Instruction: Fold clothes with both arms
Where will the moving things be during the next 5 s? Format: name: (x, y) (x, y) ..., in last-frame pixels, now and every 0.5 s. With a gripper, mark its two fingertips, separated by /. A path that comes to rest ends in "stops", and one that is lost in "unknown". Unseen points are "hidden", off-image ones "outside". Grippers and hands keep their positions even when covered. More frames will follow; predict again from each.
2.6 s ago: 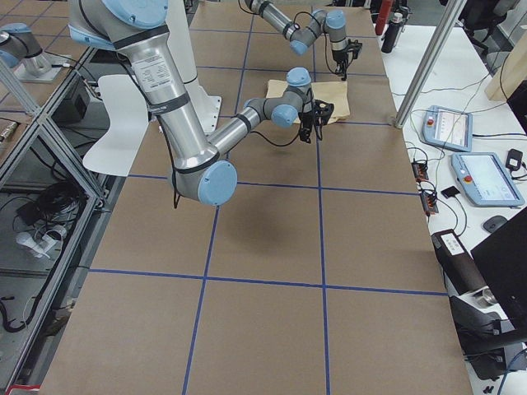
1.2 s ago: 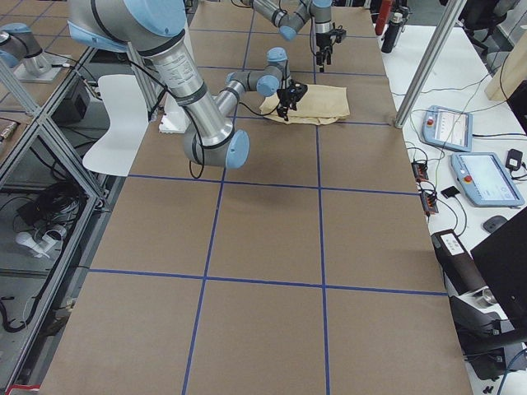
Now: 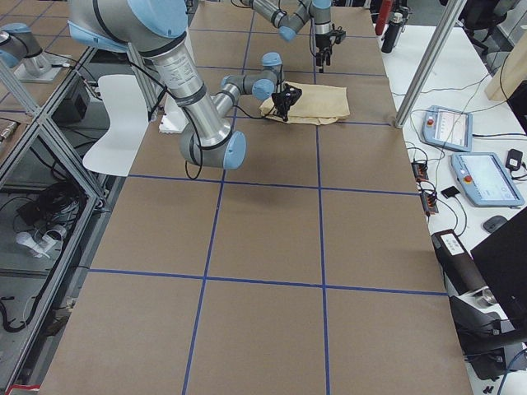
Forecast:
pale yellow shirt: (306, 103) (305, 105) (300, 110) (297, 113) stops
robot's right gripper: (286, 120)/(285, 122) (285, 121)/(285, 121) (279, 128)/(279, 128) (276, 131)/(274, 133) (284, 118)/(277, 130) (281, 122)/(278, 133) (282, 121)/(280, 131) (281, 124)/(281, 133) (281, 126)/(281, 135) (278, 135)/(279, 143) (274, 146)/(276, 155)

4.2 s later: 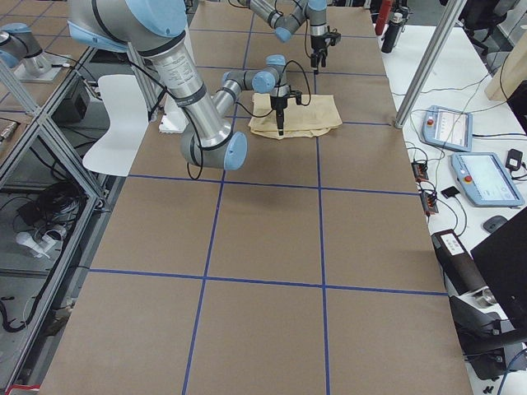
robot's left gripper: (323, 68)/(316, 75) (323, 67)/(316, 74) (323, 67)/(316, 74) (323, 68)/(316, 75) (322, 69)/(315, 75) (322, 69)/(315, 76) (322, 69)/(315, 76) (309, 72)/(303, 78) (277, 86)/(273, 92) (264, 93)/(261, 99) (262, 95)/(260, 98)
robot's right gripper: (281, 127)/(281, 136) (275, 144)/(276, 152) (279, 139)/(281, 149) (291, 123)/(292, 135) (289, 127)/(292, 138) (290, 132)/(294, 142) (287, 147)/(292, 157) (283, 136)/(284, 149) (280, 126)/(276, 142) (277, 129)/(273, 145) (275, 129)/(271, 145)

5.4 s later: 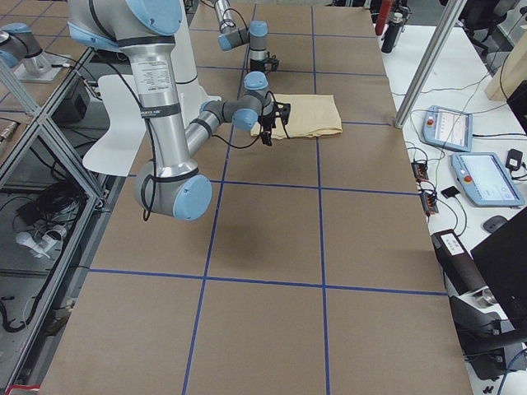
robot's right gripper: (274, 129)/(270, 145) (273, 129)/(269, 145) (272, 129)/(269, 145) (272, 127)/(267, 142) (277, 125)/(270, 139) (276, 130)/(272, 140) (275, 132)/(271, 141) (274, 133)/(270, 140) (273, 134)/(271, 140) (273, 134)/(272, 137) (272, 133)/(272, 134)

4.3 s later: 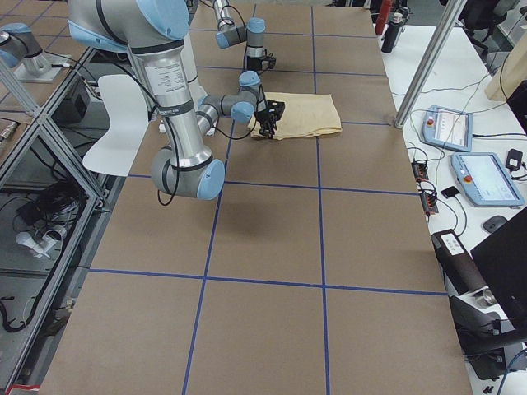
pale yellow shirt: (294, 114) (291, 113) (288, 112) (277, 111) (270, 113) (276, 116) (282, 119) (288, 119) (293, 117) stops
robot's left gripper: (253, 96)/(253, 96) (253, 95)/(253, 95) (250, 93)/(250, 93) (240, 81)/(240, 81) (237, 73)/(237, 73) (261, 82)/(261, 82) (283, 87)/(283, 87) (297, 93)/(297, 93) (308, 93)/(308, 95) (315, 80)/(311, 86) (316, 75)/(310, 83)
robot's right gripper: (273, 134)/(271, 139) (272, 134)/(272, 134) (270, 129)/(270, 130) (249, 116)/(249, 116) (246, 116)/(246, 116) (265, 119)/(265, 119) (281, 126)/(281, 127) (295, 131)/(295, 131) (301, 130)/(300, 133) (302, 109)/(297, 122) (288, 105)/(289, 117)

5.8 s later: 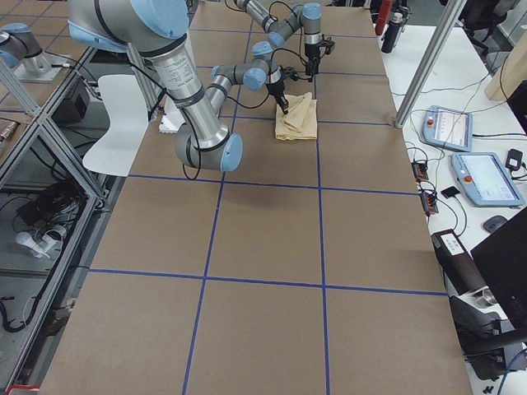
robot's left gripper: (316, 75)/(310, 82) (316, 75)/(310, 82) (316, 74)/(310, 81) (316, 74)/(310, 81) (315, 74)/(309, 81) (307, 64)/(301, 71) (305, 38)/(297, 46) (310, 10)/(300, 18) (300, 2)/(291, 10) outside outside
robot's right gripper: (285, 113)/(286, 114) (289, 112)/(289, 112) (305, 116)/(306, 116) (327, 124)/(327, 124) (328, 115)/(333, 124) (325, 118)/(329, 133) (312, 145)/(316, 163) (289, 200)/(297, 222) (246, 245)/(249, 273) (238, 249)/(239, 278) (247, 245)/(246, 274)

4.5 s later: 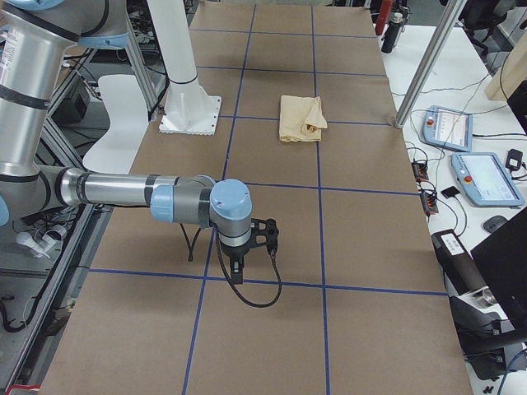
robot's right gripper: (238, 249)/(238, 278) (246, 246)/(246, 274) stops

